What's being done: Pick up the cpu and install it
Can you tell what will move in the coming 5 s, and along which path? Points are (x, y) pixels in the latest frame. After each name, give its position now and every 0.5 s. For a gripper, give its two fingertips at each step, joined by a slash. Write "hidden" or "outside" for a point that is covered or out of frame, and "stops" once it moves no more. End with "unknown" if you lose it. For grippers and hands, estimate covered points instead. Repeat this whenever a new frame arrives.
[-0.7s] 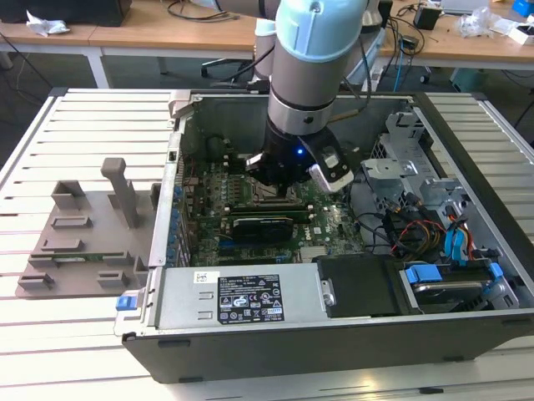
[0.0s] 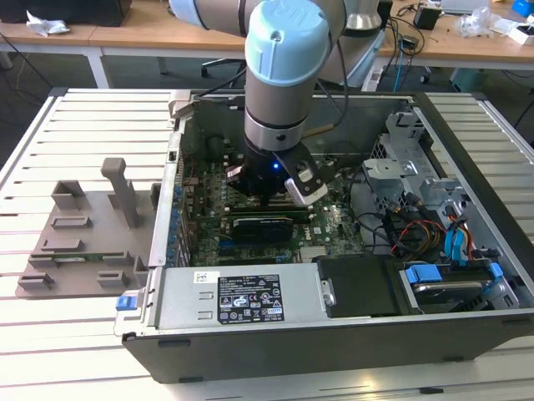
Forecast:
gripper: (265, 203)/(265, 203) (256, 207)/(256, 207) (250, 206)/(250, 206) (248, 204)/(248, 204) (248, 202)/(247, 202) (248, 202)/(247, 202) (248, 197)/(247, 197) (250, 196)/(250, 196) (257, 195)/(257, 195) (266, 192)/(265, 192) (272, 190)/(271, 190)

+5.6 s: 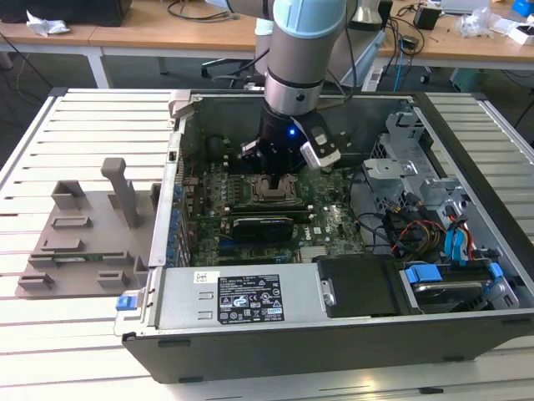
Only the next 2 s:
gripper: (273, 188)/(273, 188) (273, 184)/(273, 184) (274, 181)/(273, 181) stops

